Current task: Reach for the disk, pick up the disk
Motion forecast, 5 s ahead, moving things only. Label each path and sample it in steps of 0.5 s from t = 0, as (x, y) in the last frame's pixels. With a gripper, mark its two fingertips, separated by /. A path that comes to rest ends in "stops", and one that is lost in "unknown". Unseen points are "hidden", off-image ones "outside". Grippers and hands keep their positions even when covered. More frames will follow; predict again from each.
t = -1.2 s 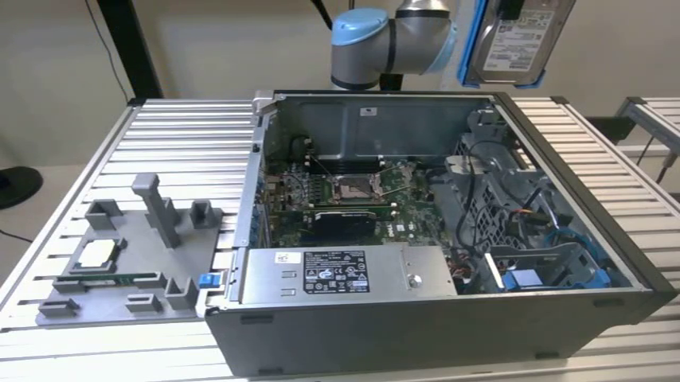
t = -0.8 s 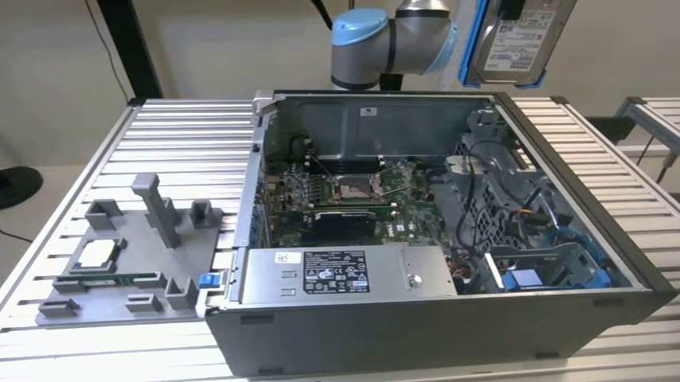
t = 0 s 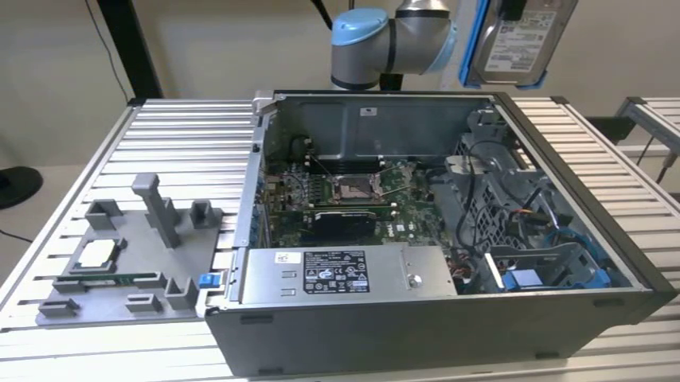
hard disk in blue caddy: (518, 31) (521, 33) (523, 34) (525, 36) (527, 38) (530, 40) (533, 42) (535, 43) (538, 45) (540, 46) (543, 48)
black robot gripper: (510, 18)/(506, 13) (512, 20)/(508, 14) (515, 22)/(510, 16) (517, 23)/(513, 18) (520, 25)/(515, 20) (523, 28)/(517, 22) (525, 30)/(520, 24) (528, 31)/(523, 25) (530, 33)/(525, 27) stops

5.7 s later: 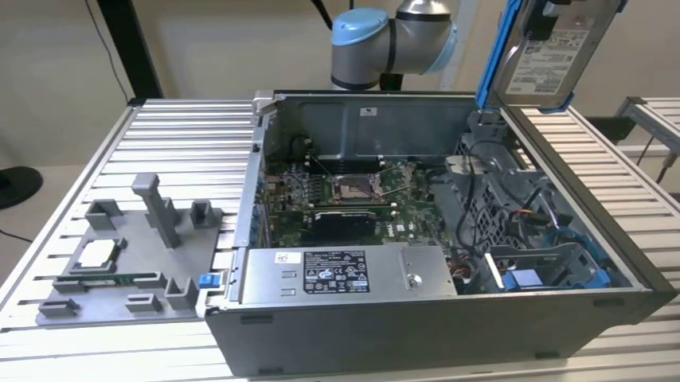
hard disk in blue caddy: (546, 50) (549, 52) (552, 54) (556, 57) (560, 59) (565, 62) (571, 65) (576, 69) (582, 72) (587, 75) (593, 79)
black robot gripper: (538, 38)/(532, 32) (540, 40)/(534, 34) (544, 43)/(537, 36) (548, 46)/(541, 39) (552, 50)/(546, 42) (556, 53)/(550, 46) (561, 57)/(554, 49) (566, 61)/(559, 53) (572, 65)/(564, 57) (577, 69)/(569, 61) (582, 73)/(574, 65)

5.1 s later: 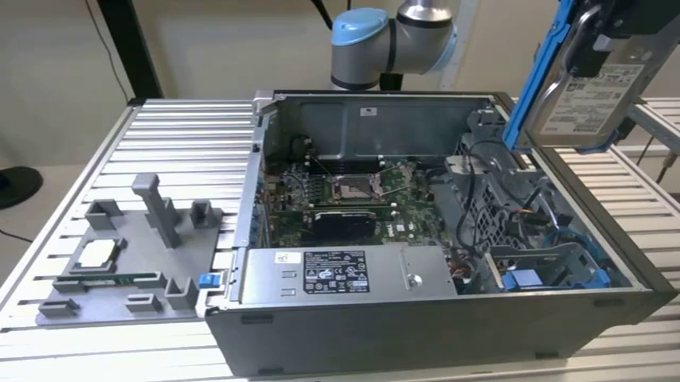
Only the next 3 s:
hard disk in blue caddy: (594, 80) (606, 89) (617, 98) (629, 107) (640, 116) (652, 127) (664, 139)
black robot gripper: (583, 74)/(575, 66) (596, 87)/(587, 77) (609, 99)/(599, 89) (622, 111)/(611, 101) (635, 123)/(623, 112) (648, 137)/(635, 124) (661, 150)/(647, 137)

